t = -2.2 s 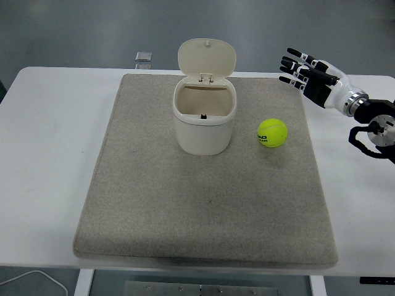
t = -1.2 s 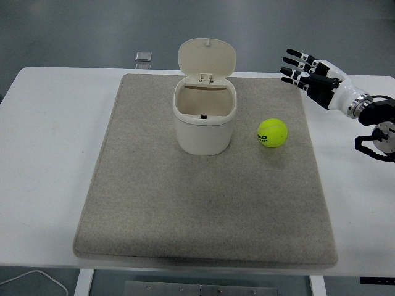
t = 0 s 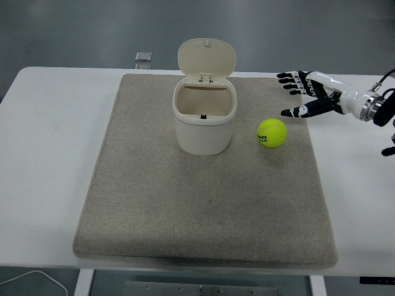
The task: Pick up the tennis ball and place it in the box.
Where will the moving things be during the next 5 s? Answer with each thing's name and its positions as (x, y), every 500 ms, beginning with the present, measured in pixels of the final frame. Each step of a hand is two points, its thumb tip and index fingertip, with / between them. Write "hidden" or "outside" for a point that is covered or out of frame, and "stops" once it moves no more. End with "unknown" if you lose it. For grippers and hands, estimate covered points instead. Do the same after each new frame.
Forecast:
yellow tennis ball: (272, 133) (272, 133) (272, 133) (272, 133) (272, 133) (274, 135) (273, 134) (272, 112) (253, 89) (220, 91) (213, 92)
black and white robot hand: (281, 113)/(277, 76) (283, 134)/(267, 95) (281, 142)/(261, 104) (274, 147)/(254, 110) (275, 149)/(256, 113) (274, 151)/(257, 127) (273, 151)/(257, 127) (273, 131)/(253, 105) (254, 110)/(230, 81) (222, 112)/(198, 83) (213, 112)/(192, 84)

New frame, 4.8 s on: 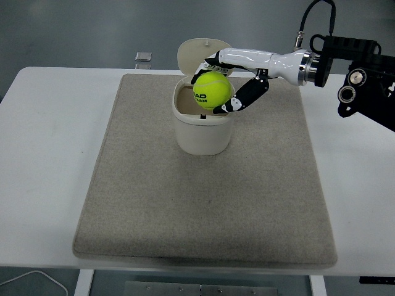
yellow tennis ball: (212, 91) (214, 93) (215, 96) (216, 104) (215, 112) (218, 115) stops
black and white robot hand: (213, 111)/(191, 83) (214, 113)/(193, 85) (216, 116)/(194, 88) (217, 117)/(192, 86) (225, 118)/(196, 84) (253, 98)/(228, 66) (278, 67)/(269, 38) (315, 55)/(295, 29) (313, 56)/(297, 32) (310, 62)/(295, 37) (306, 70)/(291, 46)

